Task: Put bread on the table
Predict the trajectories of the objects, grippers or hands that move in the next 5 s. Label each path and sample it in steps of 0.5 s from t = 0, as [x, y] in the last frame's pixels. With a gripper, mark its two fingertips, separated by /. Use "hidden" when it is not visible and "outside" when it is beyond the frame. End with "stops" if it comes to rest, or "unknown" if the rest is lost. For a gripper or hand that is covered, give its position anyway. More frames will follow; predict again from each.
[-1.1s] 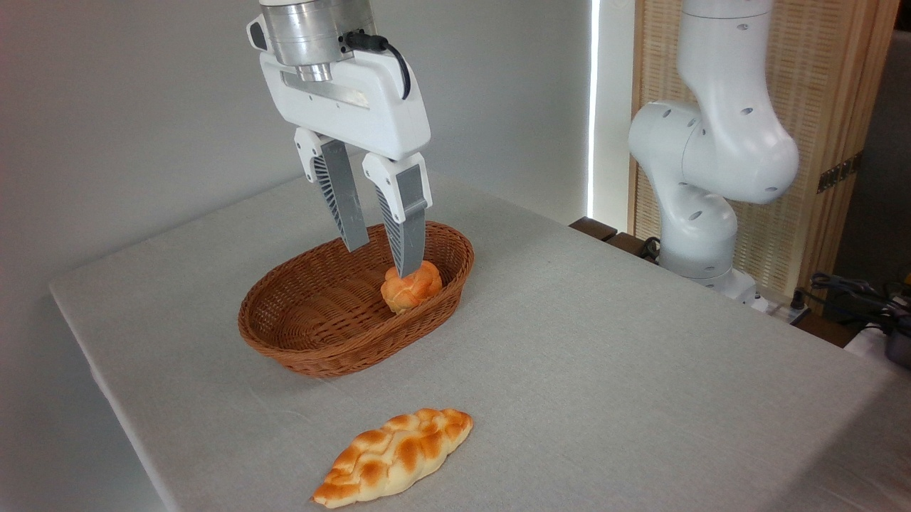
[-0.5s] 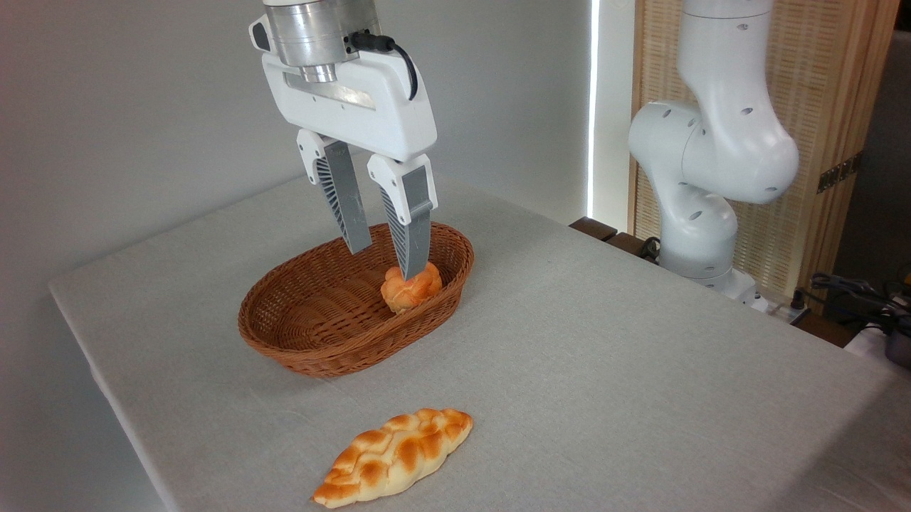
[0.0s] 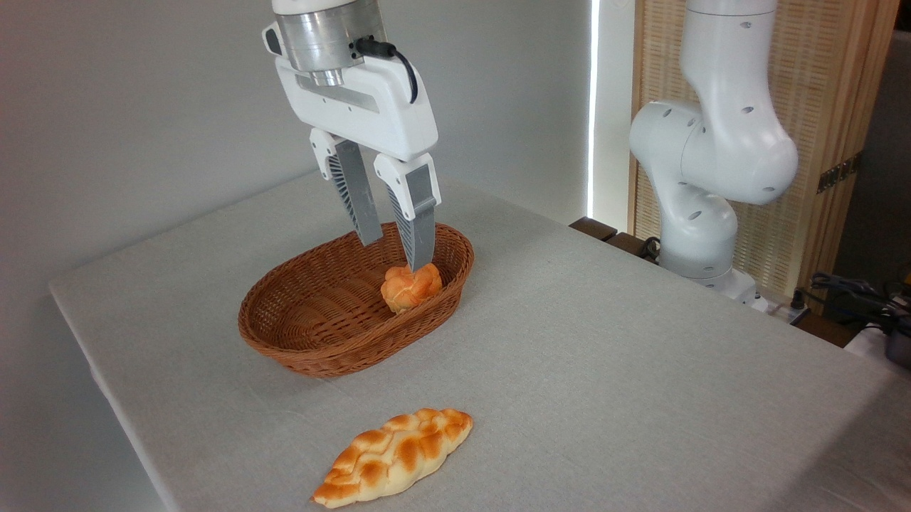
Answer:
round orange bread roll: [411, 289] [411, 289] [411, 289] [413, 287] [406, 284] [390, 255] [461, 314] [481, 339] [490, 347] [499, 353] [507, 357]
robot gripper: [372, 243]/[421, 269] [370, 246]/[406, 274] [391, 276]/[420, 306] [407, 279]/[434, 303] [406, 282]/[426, 303] [384, 250]/[413, 272] [455, 306]/[485, 327] [475, 331]/[506, 353] [437, 294]/[474, 319] [388, 244]/[431, 272] [349, 207]/[398, 238]

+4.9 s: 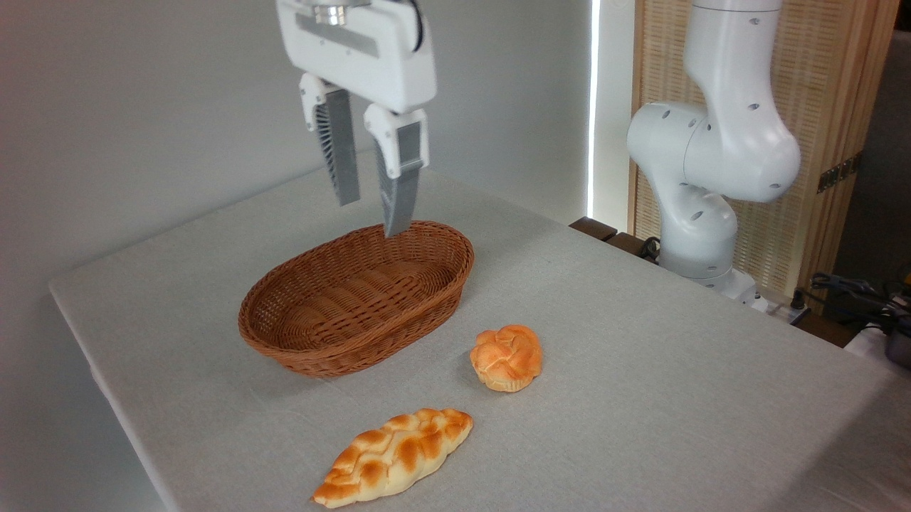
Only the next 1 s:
robot gripper: [349, 203]/[397, 235] [352, 223]/[401, 254] [354, 243]/[404, 273]

